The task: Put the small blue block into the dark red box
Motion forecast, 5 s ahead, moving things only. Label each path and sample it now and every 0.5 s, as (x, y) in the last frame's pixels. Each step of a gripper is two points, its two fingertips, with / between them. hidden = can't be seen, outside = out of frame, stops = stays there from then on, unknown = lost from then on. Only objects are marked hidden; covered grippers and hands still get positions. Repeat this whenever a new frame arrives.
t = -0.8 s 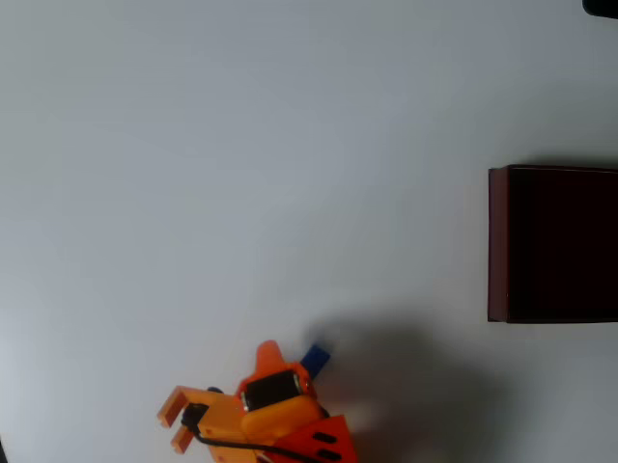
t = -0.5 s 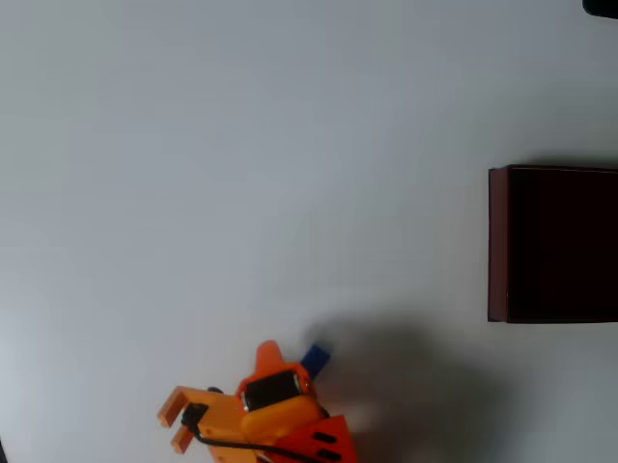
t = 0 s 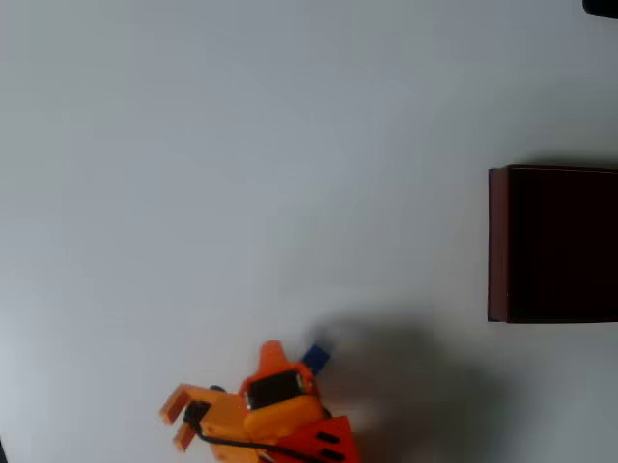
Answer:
gripper: (276, 353)/(276, 353) (288, 336)/(291, 332) (323, 384)/(358, 390) (304, 380)/(340, 399) (296, 391)/(332, 409) (289, 393)/(323, 411) (293, 389)/(326, 409) (287, 379)/(320, 402) (288, 366)/(322, 394) (291, 345)/(324, 374) (304, 354)/(319, 367)

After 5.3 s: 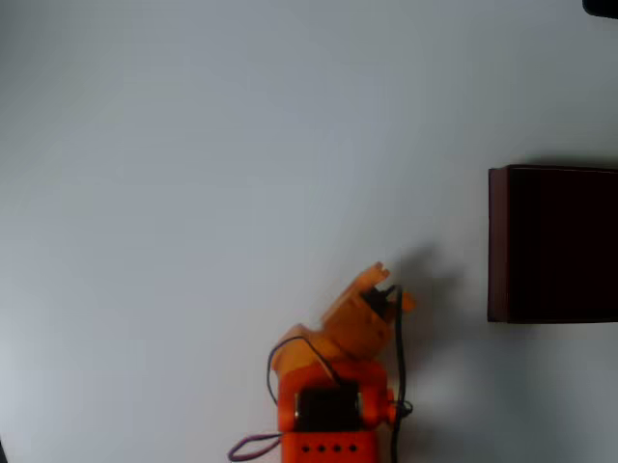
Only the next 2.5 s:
gripper: (304, 354)/(313, 361) (429, 321)/(440, 326) (552, 262)/(563, 264) (533, 250)/(571, 247) (397, 245)/(420, 224) (259, 308)/(259, 308)

